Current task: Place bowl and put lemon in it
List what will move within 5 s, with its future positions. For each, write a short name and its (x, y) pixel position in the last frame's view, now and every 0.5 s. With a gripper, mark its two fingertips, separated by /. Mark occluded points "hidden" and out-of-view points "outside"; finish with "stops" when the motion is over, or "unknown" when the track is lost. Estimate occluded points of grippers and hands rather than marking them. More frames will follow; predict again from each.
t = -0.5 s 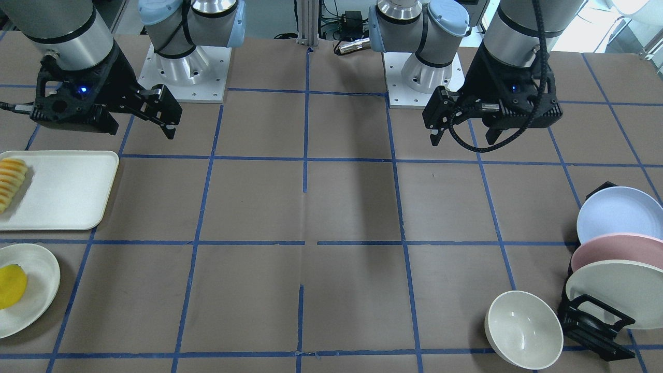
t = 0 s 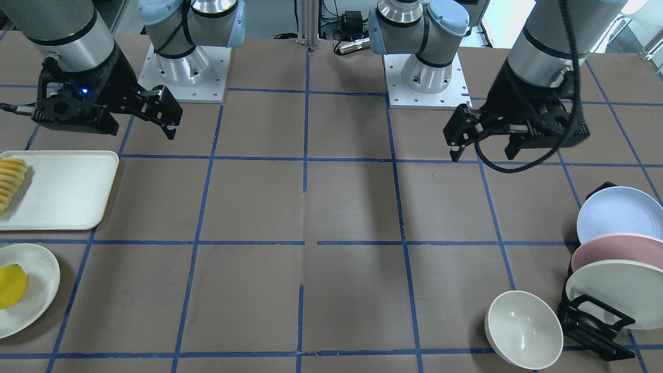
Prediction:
white bowl: (524, 329) (524, 329) (524, 329) (524, 329) (524, 329) (523, 329) (515, 325) (475, 315) (395, 296) (334, 264) (308, 240)
yellow lemon: (9, 286) (9, 286) (9, 286) (9, 286) (9, 286) (9, 286) (9, 286) (8, 279) (5, 263) (22, 247) (71, 234)
robot's left gripper: (503, 157)/(453, 159) (555, 247)/(507, 245) (577, 314)/(531, 307) (575, 323)/(531, 316) (566, 327)/(527, 324) (555, 327)/(519, 324) (537, 325)/(527, 325) (534, 321)/(534, 321) (448, 305)/(448, 305) (354, 262)/(354, 262) (339, 236)/(339, 236)
robot's right gripper: (172, 136)/(121, 132) (161, 149)/(109, 145) (63, 196)/(10, 188) (10, 238)/outside (12, 273)/outside (21, 282)/outside (25, 290)/outside (20, 289)/outside (14, 271)/outside (35, 254)/(2, 251) (87, 240)/(55, 236)

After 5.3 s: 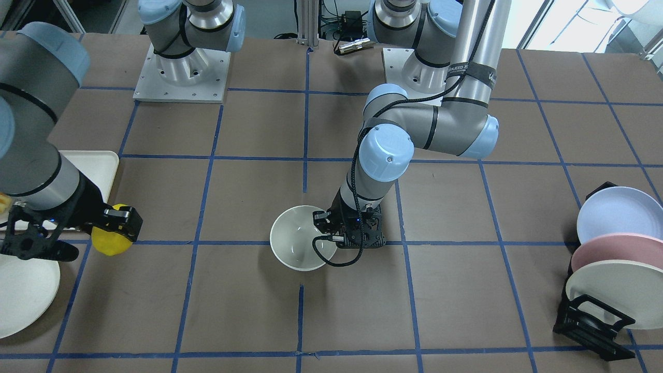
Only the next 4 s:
yellow lemon: (113, 230) (175, 223) (221, 228) (266, 233) (303, 237) stops
robot's left gripper: (336, 237)/(331, 237) (380, 242)/(345, 242) (452, 199)/(405, 200) (478, 159)/(428, 162) (482, 155)/(431, 155) (484, 152)/(433, 148) stops
robot's right gripper: (134, 235)/(101, 232) (195, 228)/(163, 224) (258, 221)/(227, 220) (308, 236)/(279, 235) (315, 237)/(288, 236) (315, 240)/(289, 238) (320, 238)/(283, 236) (293, 227)/(250, 223) (209, 205)/(161, 195)

